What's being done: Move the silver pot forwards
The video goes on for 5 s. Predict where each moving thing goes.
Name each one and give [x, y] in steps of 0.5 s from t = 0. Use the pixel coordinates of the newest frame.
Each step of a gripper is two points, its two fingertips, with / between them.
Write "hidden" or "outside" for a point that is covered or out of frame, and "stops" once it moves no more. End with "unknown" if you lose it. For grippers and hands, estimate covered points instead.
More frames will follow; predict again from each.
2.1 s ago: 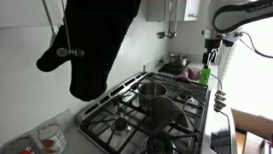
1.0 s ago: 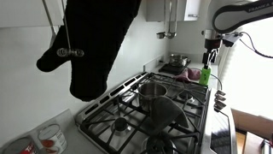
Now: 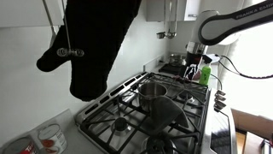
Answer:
silver pot: [154, 98] [154, 98] [154, 98] [154, 98] [154, 98] [154, 98] [152, 97] [150, 97] [148, 97] [148, 98] [152, 101]
gripper: [189, 81]/[181, 84] [186, 83]/[179, 86] [176, 88]/[170, 87] [179, 93]/[175, 89] [179, 102]/[175, 97] [174, 107]/[170, 103] [169, 107]/[168, 106] [168, 105]/[167, 104] [167, 101]/[166, 100] [168, 102]/[167, 101] [175, 110]/[175, 109]

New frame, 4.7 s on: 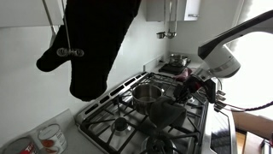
silver pot: [149, 99] [154, 104] [162, 112] [171, 120] [177, 127] stops
dark grey cloth: [167, 114] [175, 118] [190, 124] [204, 131] [214, 136] [216, 137] [214, 135] stops
gripper: [170, 107]/[170, 106] [179, 110]/[179, 109] [194, 116]/[194, 115] [207, 122]/[207, 121] [218, 129]/[218, 128] [218, 127]/[218, 126] [214, 125]/[215, 124] [211, 123]/[214, 118] [214, 111]/[215, 105] [222, 83]/[222, 81] [223, 67]/[221, 66]

